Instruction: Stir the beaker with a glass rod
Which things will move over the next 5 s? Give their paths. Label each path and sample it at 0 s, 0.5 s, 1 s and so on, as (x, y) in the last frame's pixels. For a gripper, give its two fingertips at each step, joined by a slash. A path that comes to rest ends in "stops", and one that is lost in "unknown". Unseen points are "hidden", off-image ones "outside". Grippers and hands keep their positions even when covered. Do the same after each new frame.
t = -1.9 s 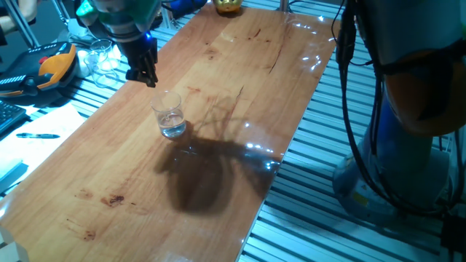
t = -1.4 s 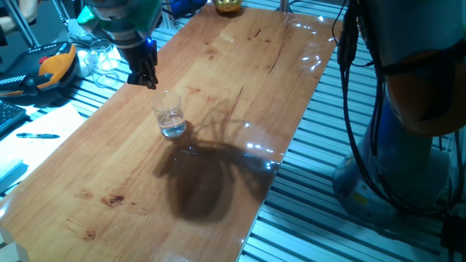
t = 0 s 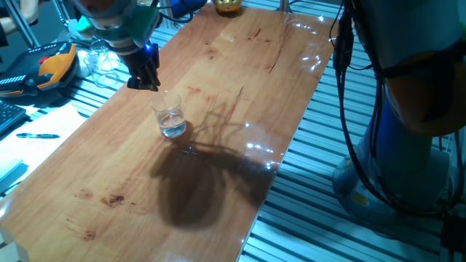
gripper: (154, 88)/(155, 84) (154, 88)/(155, 84) (154, 88)/(156, 85) (155, 90)/(156, 86) (155, 91)/(157, 87) (155, 91)/(157, 88) (154, 93)/(155, 90) (153, 95)/(154, 92) (153, 96)/(154, 92) stops

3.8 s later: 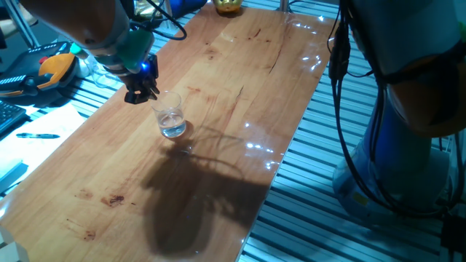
gripper: (153, 95)/(154, 92) (153, 97)/(154, 93) (152, 99)/(154, 95) (151, 100)/(153, 96) (151, 101)/(153, 97) (152, 102)/(154, 98) (152, 102)/(154, 98) (151, 105)/(155, 95) (148, 103)/(153, 93) (148, 91)/(148, 91) (154, 85)/(154, 85)

